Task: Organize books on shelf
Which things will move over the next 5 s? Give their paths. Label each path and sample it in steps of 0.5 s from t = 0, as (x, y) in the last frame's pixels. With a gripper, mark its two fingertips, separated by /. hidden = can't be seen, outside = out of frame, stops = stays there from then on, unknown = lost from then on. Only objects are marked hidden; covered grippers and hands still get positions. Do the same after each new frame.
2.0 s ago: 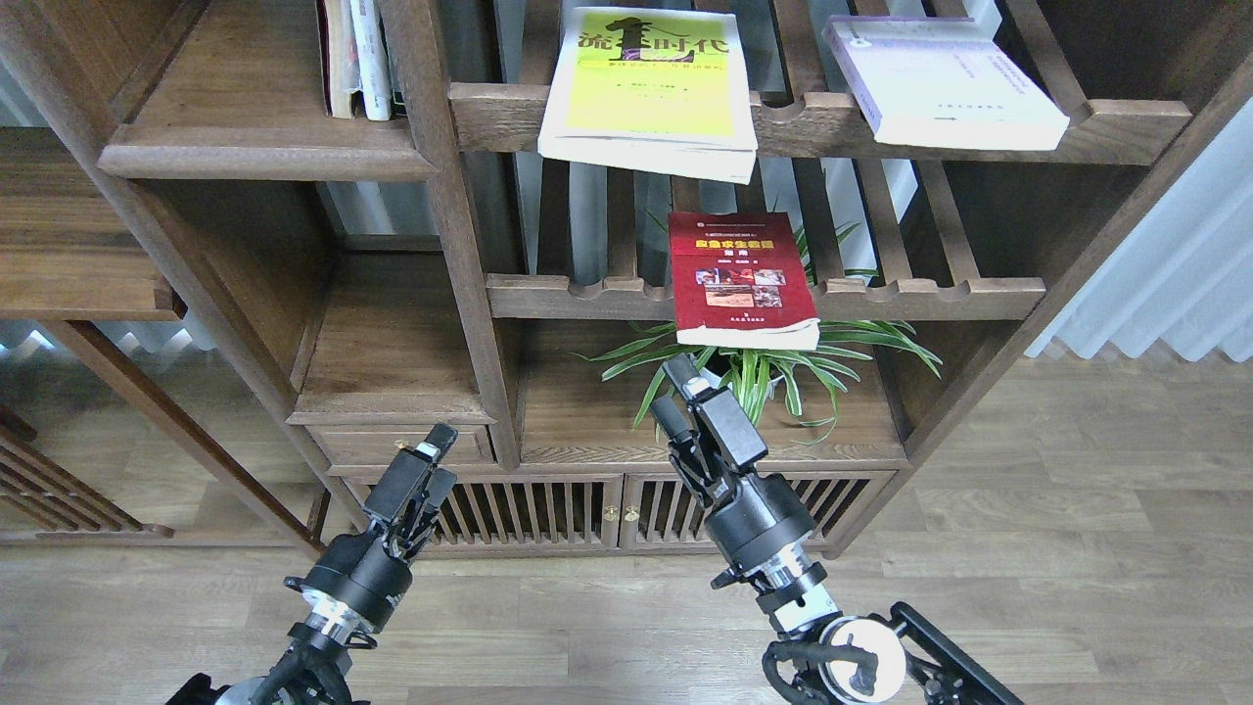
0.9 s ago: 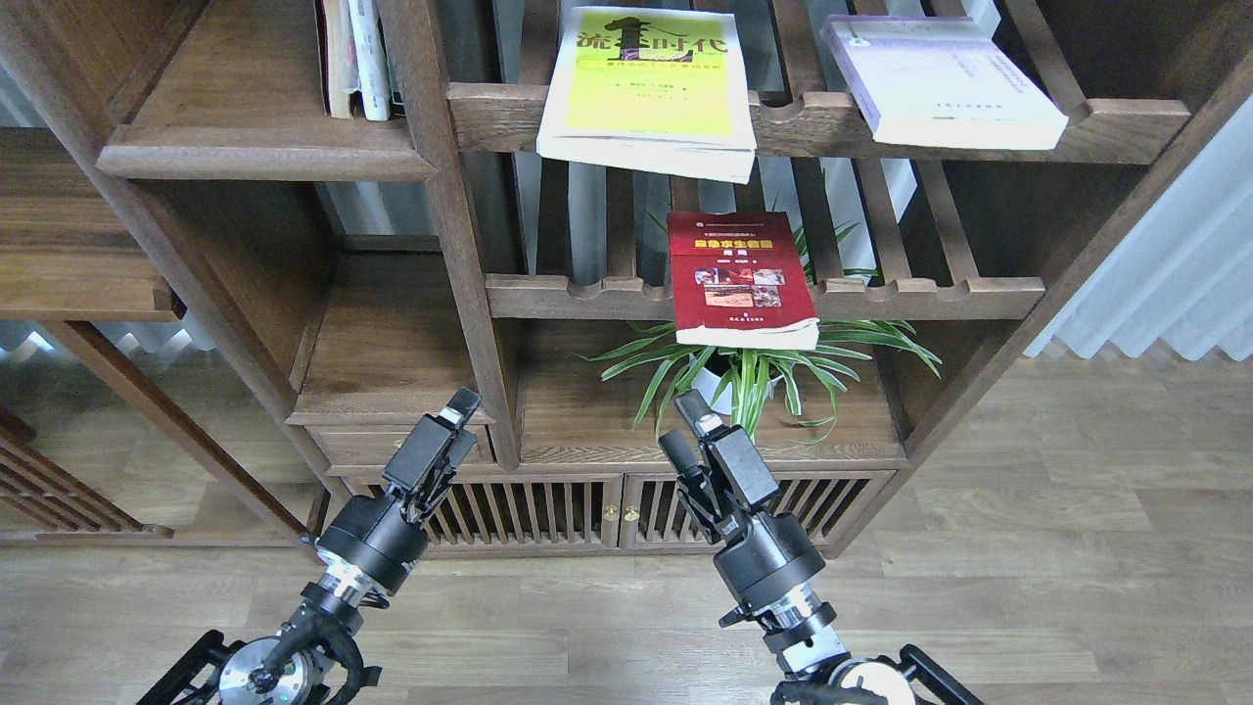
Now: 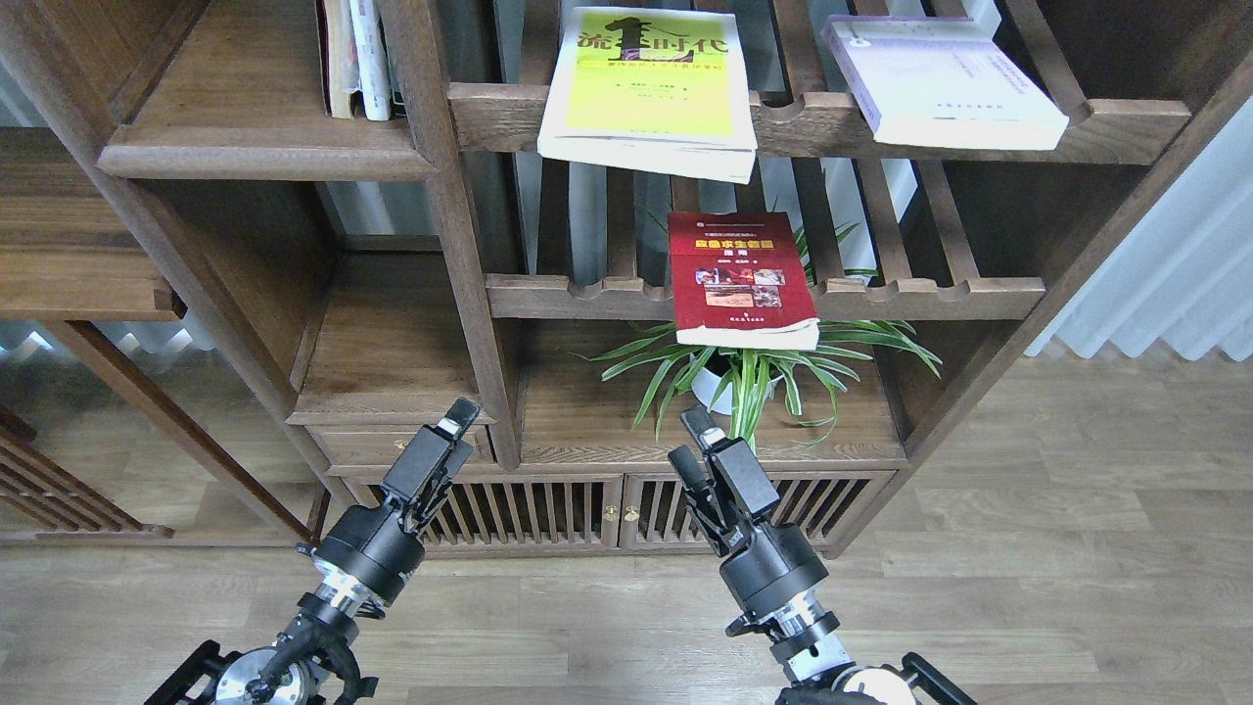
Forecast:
robot's right gripper: (723, 408)/(644, 448) (712, 424)/(636, 465) (710, 426)/(634, 467) (714, 425)/(638, 466) (750, 411)/(672, 445) (789, 359)/(706, 385) (826, 297)/(737, 321) (907, 251)/(813, 275) (925, 203)/(824, 230) (982, 150)/(876, 171) (996, 124)/(888, 145)

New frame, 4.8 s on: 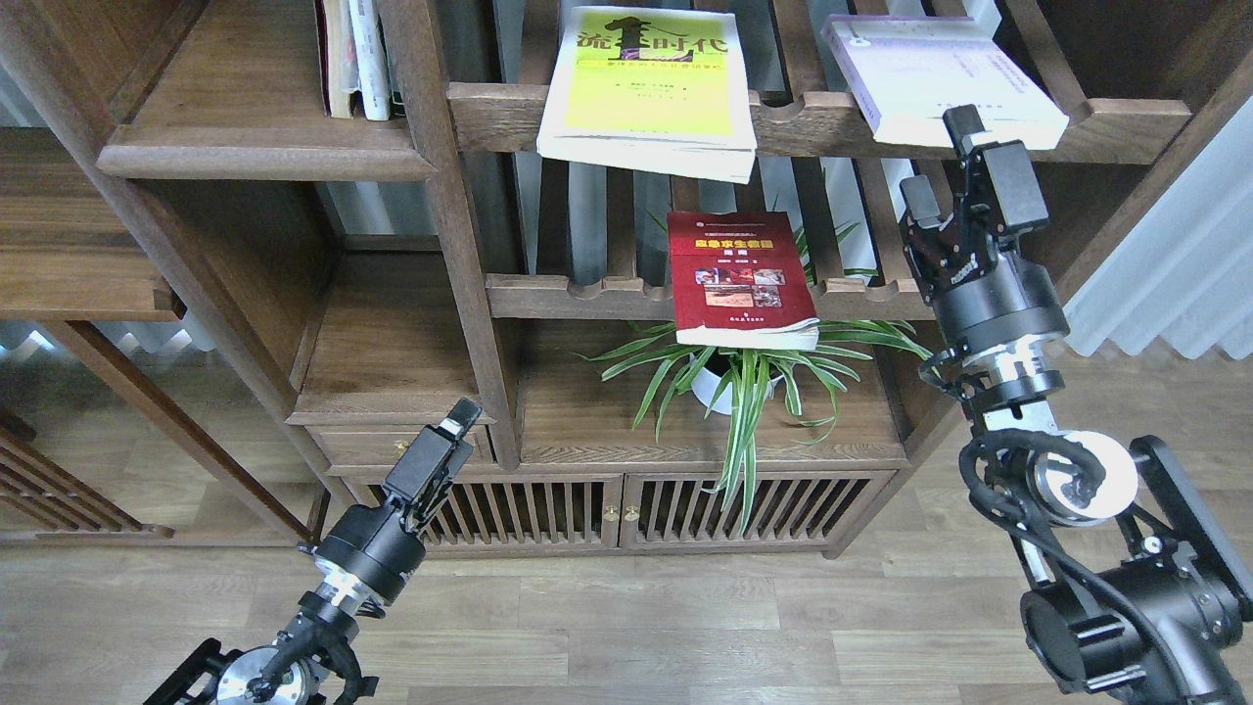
pale lavender book: (946, 82) (946, 82) (946, 82) (946, 82) (946, 82) (946, 82) (946, 82) (950, 74) (957, 63) (963, 58) (973, 54)
robot's right gripper: (988, 133)/(880, 155) (1002, 113)/(893, 133) (1022, 99)/(911, 120) (1021, 92)/(910, 113) (1008, 98)/(900, 119) (1002, 100)/(894, 120) (989, 104)/(894, 121) (964, 104)/(915, 113) (950, 101)/(944, 102) (954, 89)/(946, 90) (965, 98)/(957, 100)

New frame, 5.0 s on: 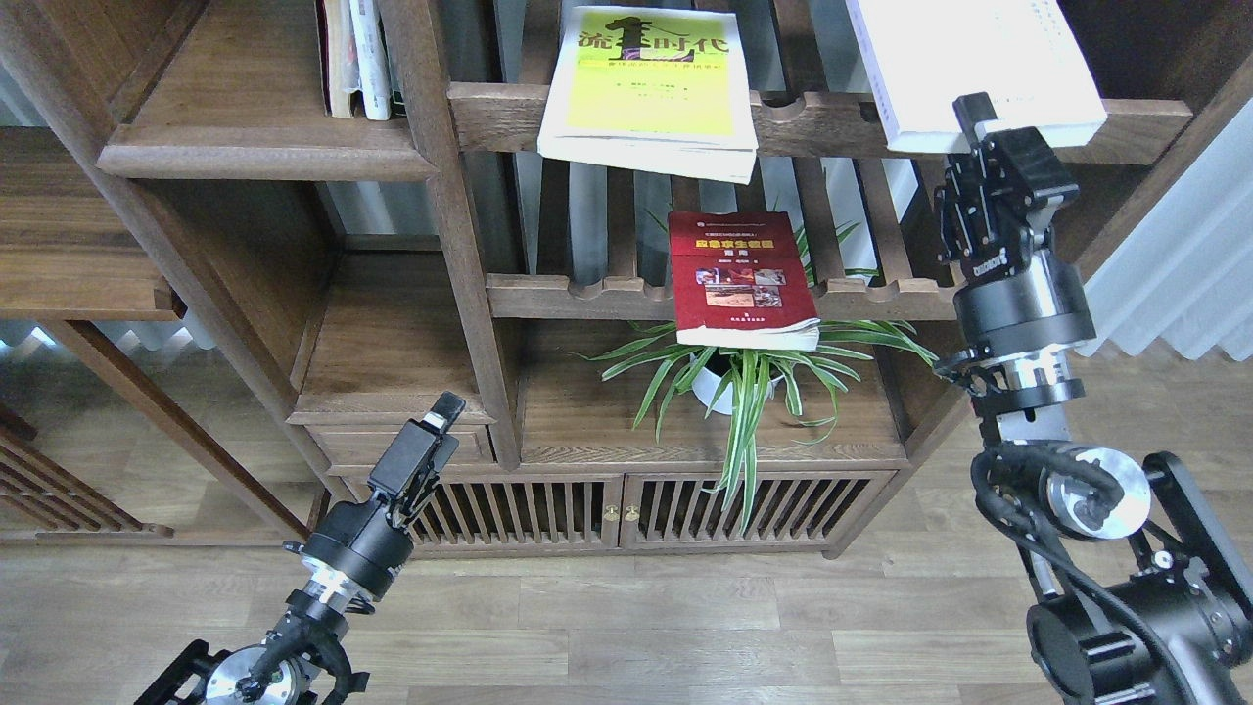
pale lavender book: (973, 55) (993, 88) (999, 202) (990, 317) (940, 419) (898, 490) (830, 537) (765, 528) (673, 530) (593, 506) (578, 492)
robot's left gripper: (424, 391)/(502, 439) (422, 394)/(499, 440) (423, 399)/(499, 445) (425, 405)/(501, 451) (427, 424)/(502, 471) (425, 437)/(499, 482) (399, 455)/(476, 487) (465, 490)/(528, 548) (470, 458)/(533, 524) (461, 474)/(521, 542) (452, 469)/(509, 541)
robot's right gripper: (965, 101)/(958, 102) (989, 153)/(982, 155) (991, 280)/(985, 281) (990, 389)/(984, 390) (934, 485)/(929, 486) (898, 570)/(892, 571) (831, 598)/(827, 600) (781, 588)/(776, 591) (700, 577)/(696, 581) (626, 542)/(622, 546) (618, 555)/(613, 559)

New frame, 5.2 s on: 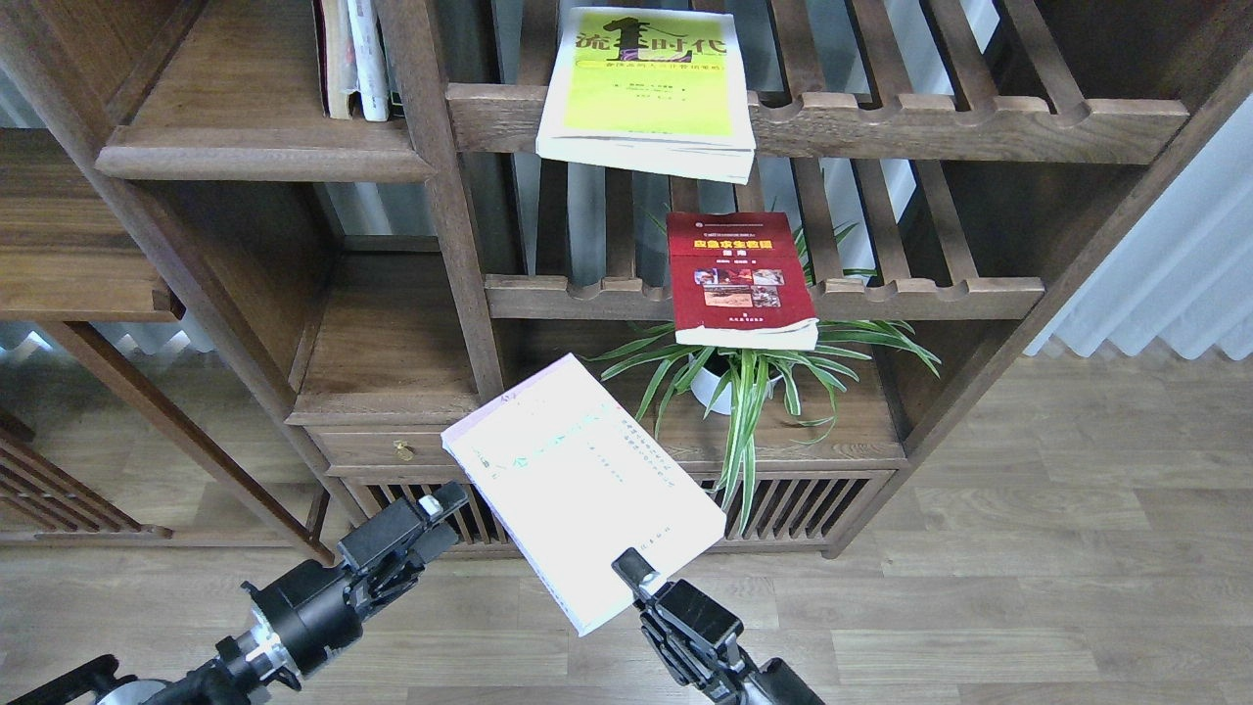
pale lavender book: (582, 492) (582, 493) (576, 493) (567, 498) (575, 483) (573, 471) (529, 468) (444, 480) (408, 500) (396, 542) (448, 546)
robot's left gripper: (430, 491)/(485, 563) (405, 500)/(459, 574) (420, 468)/(477, 540) (483, 431)/(545, 501) (548, 437)/(568, 457) (563, 441)/(566, 445) (543, 445)/(545, 446) (445, 462)/(447, 464) (391, 487)/(393, 489) (405, 525)/(405, 525) (445, 527)/(445, 527)
robot's right gripper: (621, 547)/(617, 551) (621, 545)/(616, 549) (615, 547)/(610, 551) (603, 552)/(598, 556) (601, 550)/(596, 554) (602, 548)/(597, 553) (636, 520)/(590, 560) (738, 512)/(669, 569) (744, 497)/(675, 552) stops

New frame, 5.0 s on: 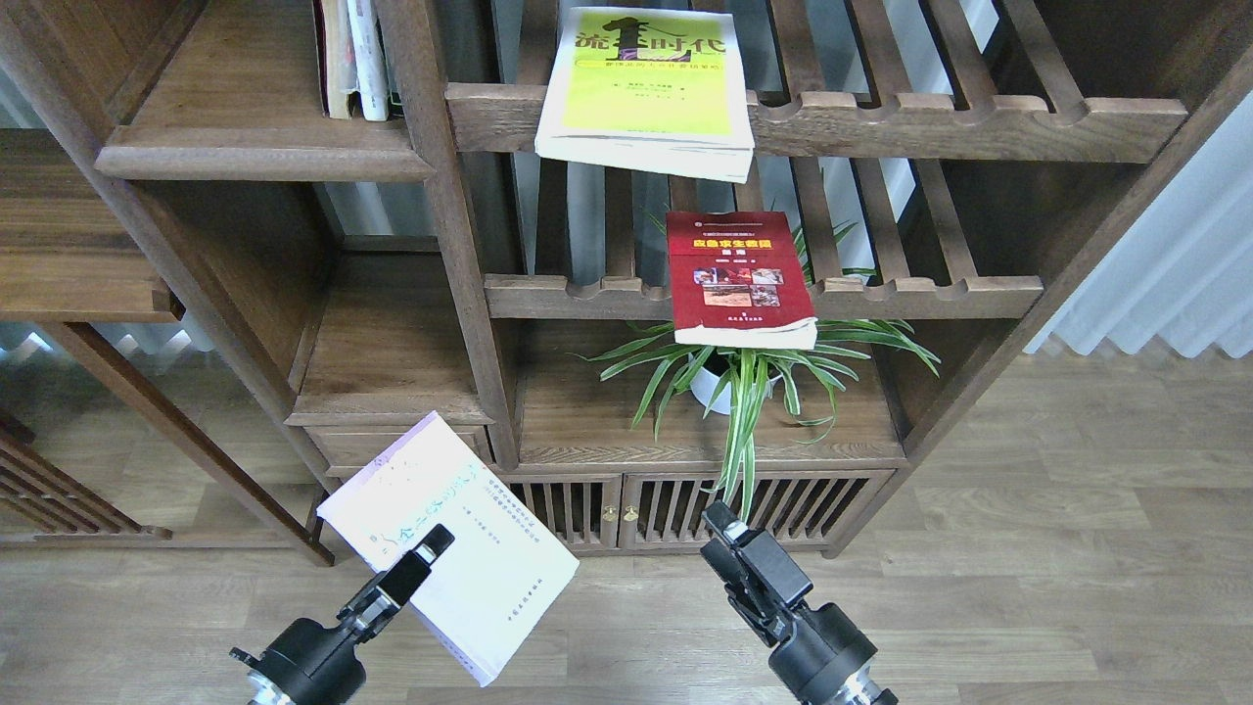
pale lavender book: (448, 546) (398, 554) (339, 550) (302, 506) (286, 481) (286, 435) (285, 387) (282, 329) (262, 273) (202, 162) (179, 81)
robot's left gripper: (445, 527)/(445, 527) (391, 543)/(391, 543) (334, 533)/(334, 533) (307, 497)/(307, 497) (292, 469)/(293, 469) (293, 419)/(294, 420) (297, 371)/(298, 372) (307, 296)/(308, 297) (268, 273)/(268, 274) (190, 146)/(191, 147) (180, 46)/(181, 46)
robot's right gripper: (744, 496)/(675, 548) (740, 492)/(670, 542) (739, 485)/(670, 535) (736, 481)/(667, 531) (730, 481)/(661, 530) (715, 482)/(646, 529) (712, 459)/(642, 506) stops

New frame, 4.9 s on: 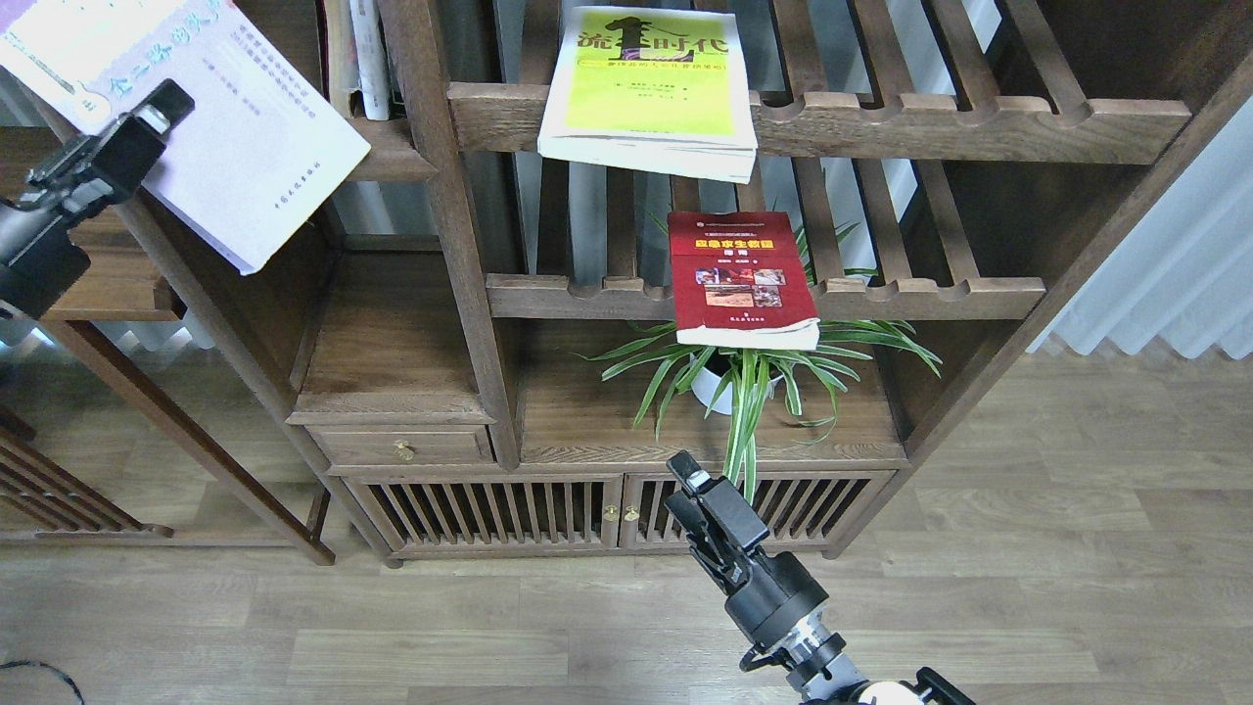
pale lavender book: (178, 92) (179, 27) (137, 8) (111, 5) (113, 3) (131, 2) (150, 0) (199, 3) (242, 6) (238, 10) (211, 6)
robot's left gripper: (183, 63)/(184, 63) outside outside outside outside outside outside outside outside outside outside
robot's right gripper: (709, 450)/(639, 498) (709, 450)/(639, 497) (709, 449)/(639, 496) (708, 447)/(637, 494) (708, 446)/(638, 493) (706, 442)/(636, 489) (705, 442)/(634, 489) (703, 441)/(633, 488) (701, 439)/(630, 486) (710, 430)/(638, 475) (709, 426)/(637, 470)

